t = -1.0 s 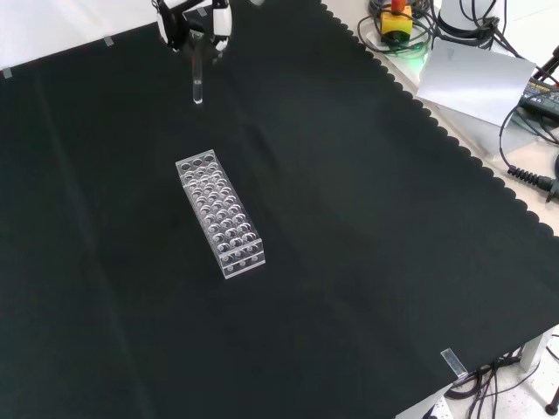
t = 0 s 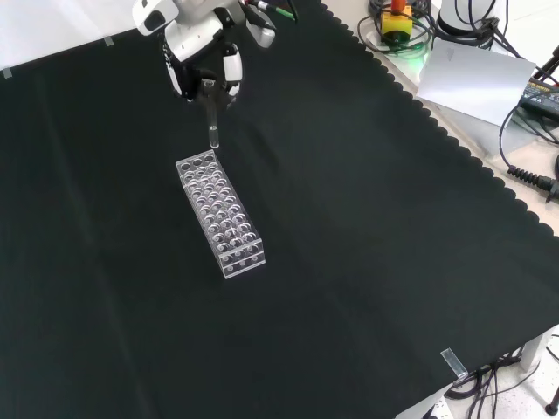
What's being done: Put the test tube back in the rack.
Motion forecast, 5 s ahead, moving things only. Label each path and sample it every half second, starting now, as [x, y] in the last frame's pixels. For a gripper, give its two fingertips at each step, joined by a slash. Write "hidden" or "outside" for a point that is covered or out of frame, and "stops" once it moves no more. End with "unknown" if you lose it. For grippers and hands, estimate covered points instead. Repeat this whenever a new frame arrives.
clear test tube: [211, 114] [208, 127] [211, 131] [213, 135] [214, 136] [212, 137] [204, 135] [204, 135] [205, 135] [208, 138] [210, 141]
robot gripper: [203, 99]/[218, 96] [199, 111]/[213, 108] [201, 117]/[215, 113] [204, 120]/[218, 116] [204, 122]/[218, 118] [202, 123]/[216, 119] [194, 121]/[208, 118] [194, 121]/[208, 117] [196, 121]/[210, 118] [199, 125]/[213, 122] [202, 128]/[216, 125]

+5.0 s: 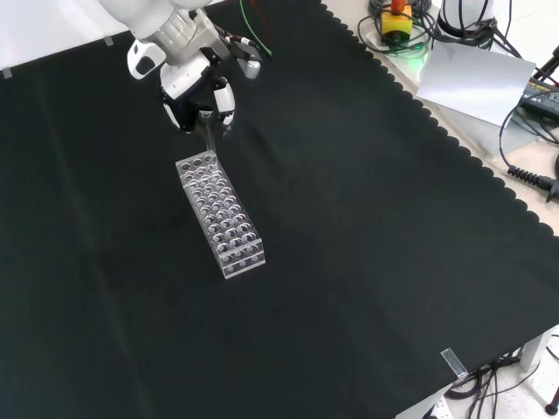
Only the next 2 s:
clear test tube: [210, 141] [210, 146] [210, 154] [213, 160] [215, 162]
robot gripper: [202, 128]/[216, 125] [201, 133]/[215, 130] [202, 141]/[216, 138] [205, 149]/[219, 145] [206, 155]/[224, 151]

